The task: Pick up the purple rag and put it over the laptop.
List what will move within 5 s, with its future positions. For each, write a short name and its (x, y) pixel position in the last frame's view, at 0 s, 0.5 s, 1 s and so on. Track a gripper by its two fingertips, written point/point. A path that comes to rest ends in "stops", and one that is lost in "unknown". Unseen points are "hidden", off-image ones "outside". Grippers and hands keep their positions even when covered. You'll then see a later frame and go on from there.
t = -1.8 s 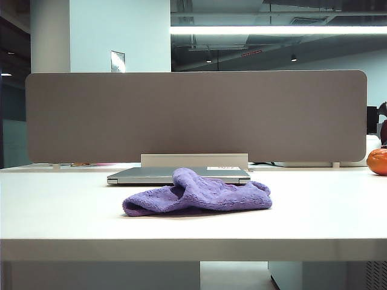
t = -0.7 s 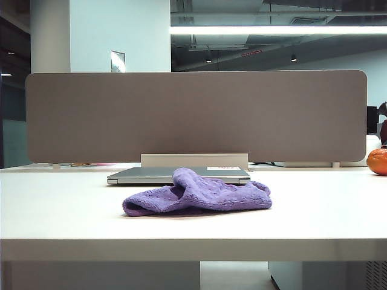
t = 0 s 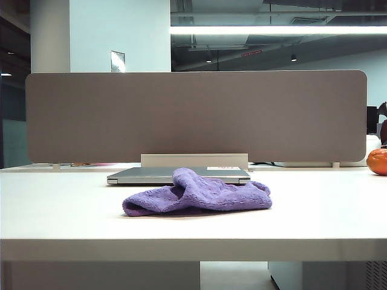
robot's left gripper: outside outside outside outside outside outside (16, 41)/(18, 39) (89, 77)/(92, 75) (154, 119)/(157, 118) (187, 167)/(196, 167) (177, 193)/(208, 195)

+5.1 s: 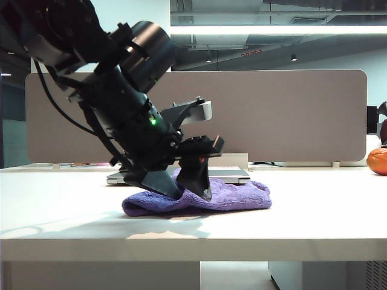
purple rag: (197, 195) (200, 196) (212, 166) (221, 129) (185, 115) (175, 131) (181, 137) (182, 153) stops
robot's left gripper: (179, 196)/(210, 198) (193, 198)/(204, 198) (215, 155)/(218, 155) (212, 79)/(215, 79) (179, 72)/(182, 72) (176, 94)/(178, 94) (187, 104)/(189, 104) (184, 136)/(186, 135) (175, 140)/(203, 139) (168, 123)/(199, 122) (167, 75)/(175, 75)

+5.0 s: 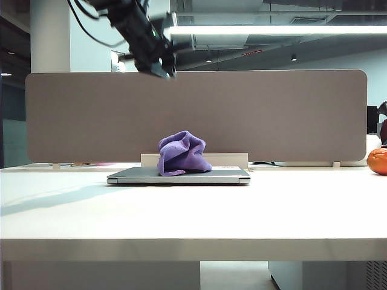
robot's left gripper: (168, 78)/(175, 77) (154, 53)/(156, 53) (144, 24)/(146, 24) (130, 7)/(132, 7) outside (51, 28)/(54, 27) (23, 34)/(26, 33) (21, 38)/(24, 37) (1, 40)/(5, 40) outside outside

